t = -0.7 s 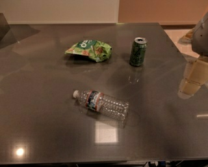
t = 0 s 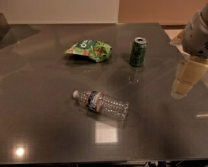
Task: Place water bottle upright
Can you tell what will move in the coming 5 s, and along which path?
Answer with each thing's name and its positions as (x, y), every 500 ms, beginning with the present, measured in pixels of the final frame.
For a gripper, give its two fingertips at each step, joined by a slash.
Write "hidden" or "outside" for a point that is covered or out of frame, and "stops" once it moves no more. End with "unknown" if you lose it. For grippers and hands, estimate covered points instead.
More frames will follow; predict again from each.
clear plastic water bottle: (102, 104) (102, 104) (102, 104) (102, 104) (102, 104) (102, 104) (102, 104) (103, 97) (104, 90) (105, 81) (107, 71)
robot gripper: (176, 97)/(171, 43) (155, 102)/(152, 48) (134, 107)/(134, 53) (118, 111)/(121, 58) (103, 115)/(108, 63) (97, 118)/(102, 69) (92, 121)/(97, 75) (94, 110)/(99, 78) (97, 100)/(101, 82) (99, 89)/(102, 80) (100, 79)/(104, 69)

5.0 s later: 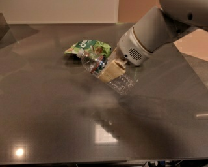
clear plastic water bottle: (107, 71) (109, 67) (111, 65) (112, 65) (112, 67) (111, 72) (111, 75) (111, 78) (110, 80) (109, 79) (107, 82)
robot gripper: (100, 79)/(104, 69) (104, 76)/(106, 66) (107, 75)/(108, 63) (108, 75)/(109, 63) (107, 77)/(108, 65) (107, 82)/(108, 69) (106, 84)/(108, 72) (106, 87)/(108, 75) (106, 88)/(108, 76) (107, 91)/(110, 72) (111, 106)/(114, 61)

